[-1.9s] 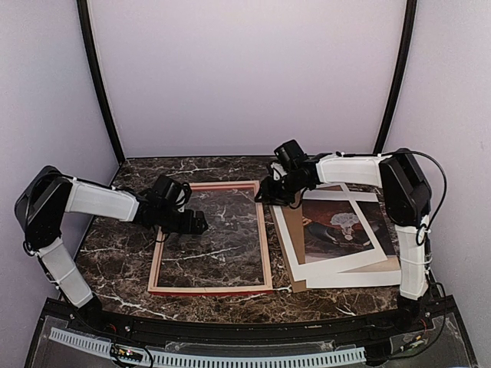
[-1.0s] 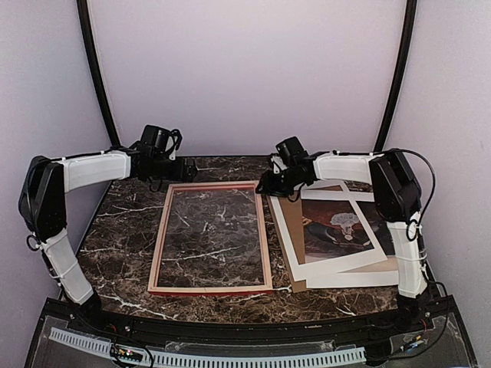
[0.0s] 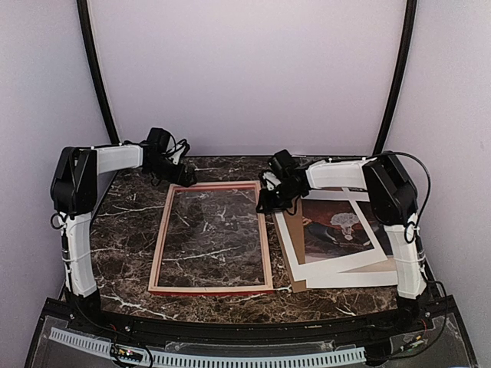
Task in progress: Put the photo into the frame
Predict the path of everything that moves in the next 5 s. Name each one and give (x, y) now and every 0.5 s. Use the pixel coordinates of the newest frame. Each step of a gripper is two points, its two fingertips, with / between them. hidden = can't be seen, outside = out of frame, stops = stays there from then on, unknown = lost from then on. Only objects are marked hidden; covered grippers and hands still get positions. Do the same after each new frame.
wooden picture frame: (213, 235) (218, 237) (221, 243) stops
clear plastic sheet: (213, 235) (218, 237) (221, 243) (222, 244) (222, 244) (222, 244) (222, 244) (222, 244) (221, 243) stops
robot's left gripper: (176, 177)/(196, 182) (182, 176)/(198, 185) (187, 188)/(200, 198) (192, 194)/(199, 201) (191, 193)/(195, 196) (187, 187)/(190, 188) (186, 188)/(194, 192) (190, 195)/(195, 199) (191, 194)/(194, 196) (192, 192)/(192, 192) (191, 186)/(191, 186)

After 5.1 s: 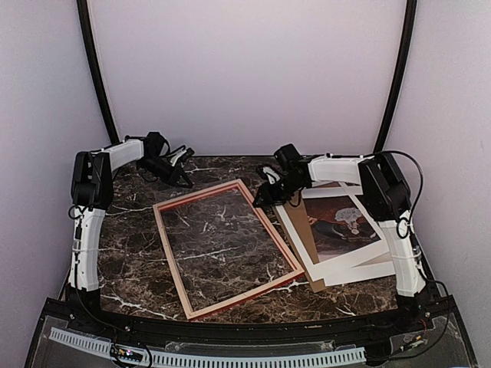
clear plastic sheet: (220, 240) (220, 235) (219, 231) (219, 227) (219, 226) (219, 225) (219, 225) (220, 224) (226, 214) (239, 194) (249, 185)
robot's left gripper: (191, 186)/(191, 186) (191, 182)/(191, 182) (192, 172)/(193, 172) (191, 156)/(191, 156) (191, 161)/(192, 161) (191, 161)/(191, 161) (191, 160)/(191, 160) (191, 159)/(191, 159) (186, 157)/(190, 158) (154, 182)/(170, 178) (153, 222)/(169, 219)
robot's right gripper: (255, 205)/(263, 205) (250, 181)/(261, 182) (247, 177)/(258, 175) (247, 190)/(255, 188) (251, 202)/(253, 202) (253, 200)/(254, 201) (253, 200)/(254, 201) (252, 198)/(253, 198) (255, 197)/(255, 197) (273, 158)/(273, 158) (279, 158)/(280, 158)

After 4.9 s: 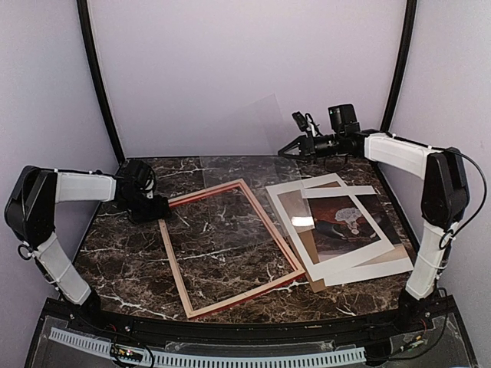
wooden picture frame: (222, 242) (223, 241) (210, 238) (210, 238) (213, 238) (222, 237) stops
clear plastic sheet: (249, 184) (249, 188) (249, 190) (243, 195) (243, 191) (236, 189) (207, 201) (212, 223) (223, 233) stops
robot's left gripper: (152, 219)/(170, 215) (161, 222)/(169, 220) (167, 200)/(173, 200) (154, 205)/(169, 202) (155, 236)/(170, 229) (167, 236)/(181, 227) (130, 194)/(148, 182) (123, 191)/(144, 180) (130, 200)/(150, 190) stops
robot's right gripper: (279, 155)/(279, 155) (280, 158)/(280, 158) (280, 162)/(280, 162) (270, 163)/(270, 163) (269, 159)/(269, 159) (264, 157)/(264, 157) (233, 164)/(233, 164) (245, 205)/(245, 206) (257, 216)/(257, 216) stops

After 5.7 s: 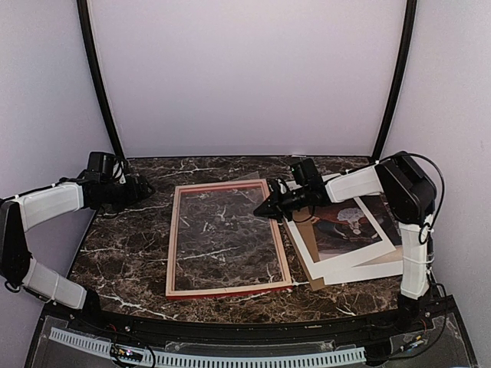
robot's left gripper: (135, 201)/(155, 190) (135, 201)/(156, 191) (136, 201)/(156, 191) (136, 201)/(156, 191) (136, 202)/(157, 191) (137, 202)/(157, 192) (140, 205)/(161, 195) (144, 207)/(165, 198) (171, 207)/(192, 201) (209, 217)/(227, 214) (209, 226)/(228, 223)
robot's right gripper: (255, 214)/(255, 214) (257, 215)/(257, 215) (257, 216)/(257, 216) (258, 216)/(258, 216) (257, 215)/(257, 215) (255, 215)/(256, 215) (254, 213)/(255, 213) (254, 212)/(254, 213) (249, 208)/(257, 214) (250, 208)/(264, 216) (255, 210)/(271, 216)

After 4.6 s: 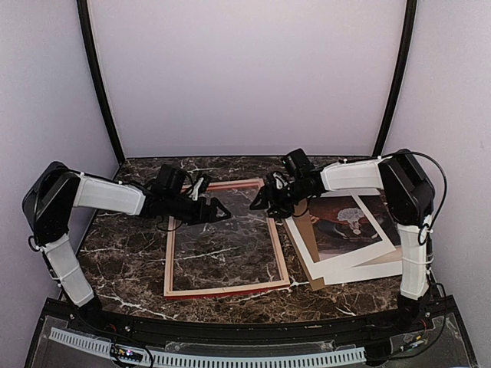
wooden picture frame: (222, 236) (222, 236) (222, 236) (222, 236) (222, 236) (210, 233) (205, 233) stops
clear plastic sheet: (222, 235) (222, 236) (222, 236) (222, 236) (222, 236) (210, 233) (205, 233) stops
white mat border: (329, 221) (329, 221) (329, 221) (329, 221) (329, 221) (329, 221) (329, 221) (326, 222) (320, 227) (317, 228) (315, 227)
printed photo: (354, 232) (354, 232) (354, 232) (354, 232) (354, 232) (354, 232) (354, 232) (352, 233) (344, 240) (341, 242) (340, 242)
brown backing board: (329, 230) (329, 230) (329, 230) (329, 230) (329, 230) (329, 230) (329, 230) (326, 232) (319, 237) stops
robot's left gripper: (212, 219)/(229, 215) (208, 226)/(227, 224) (196, 213)/(218, 213) (152, 209)/(178, 208) (159, 219)/(177, 220) (151, 213)/(164, 213) (151, 194)/(175, 190) (227, 194)/(249, 193) (270, 220)/(290, 223) (270, 225)/(291, 227) (271, 225)/(291, 227)
robot's right gripper: (251, 208)/(265, 216) (258, 208)/(274, 213) (264, 211)/(281, 215) (248, 225)/(265, 227) (262, 209)/(279, 211) (332, 194)/(351, 200) (362, 203)/(379, 208) (359, 212)/(369, 216) (356, 221)/(364, 225) (352, 223)/(359, 227) (350, 226)/(358, 231)

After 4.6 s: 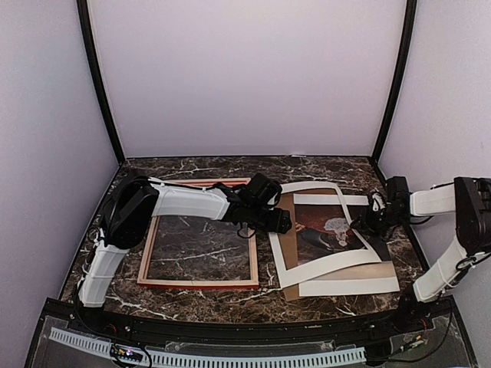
white mat border: (316, 228) (315, 227) (315, 226) (320, 216) (314, 204) (304, 191) (298, 191) (279, 199) (230, 215) (203, 224) (199, 228)
robot's left gripper: (270, 225)/(291, 227) (271, 225)/(291, 227) (271, 225)/(291, 227) (271, 224)/(294, 227) (263, 195)/(286, 192) (259, 187)/(273, 179) (253, 183)/(258, 178) (249, 182)/(249, 181) (191, 188)/(191, 188) (164, 206)/(164, 206) (161, 216)/(161, 216)
robot's right gripper: (351, 225)/(357, 229) (347, 226)/(356, 231) (348, 228)/(355, 229) (358, 220)/(361, 220) (357, 204)/(359, 205) (341, 203)/(343, 203) (337, 206)/(339, 206) (328, 207)/(336, 206) (308, 196)/(327, 196) (303, 210)/(321, 209) (302, 215)/(320, 213)

